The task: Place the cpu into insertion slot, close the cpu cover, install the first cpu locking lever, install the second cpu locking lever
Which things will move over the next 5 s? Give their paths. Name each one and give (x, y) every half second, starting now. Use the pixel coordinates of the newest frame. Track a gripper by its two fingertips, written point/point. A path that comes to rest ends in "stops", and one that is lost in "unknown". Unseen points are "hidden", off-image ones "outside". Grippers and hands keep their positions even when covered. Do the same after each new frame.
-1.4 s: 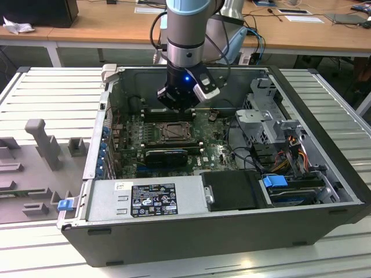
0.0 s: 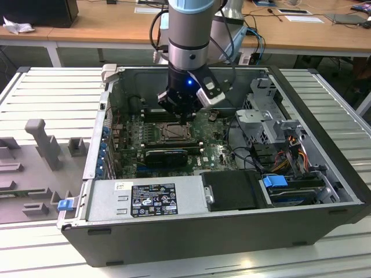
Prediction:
gripper: (183, 124)/(182, 124) (183, 131)/(182, 131) (182, 132)/(182, 132) (178, 135)/(177, 135) (168, 137)/(168, 137) (166, 140)/(166, 140) (164, 140)/(163, 140) (161, 141)/(160, 141) (160, 140)/(159, 140) (159, 140)/(159, 140) (159, 135)/(159, 135)

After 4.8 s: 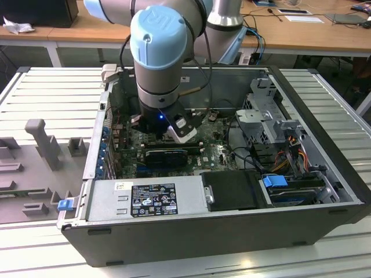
gripper: (159, 137)/(159, 137) (159, 131)/(159, 131) (164, 129)/(164, 129) (173, 129)/(173, 129) (174, 132)/(174, 132) (170, 135)/(170, 135) (167, 140)/(167, 140) (162, 142)/(162, 142) (161, 143)/(160, 143) (160, 143)/(160, 143) (159, 140)/(159, 140)

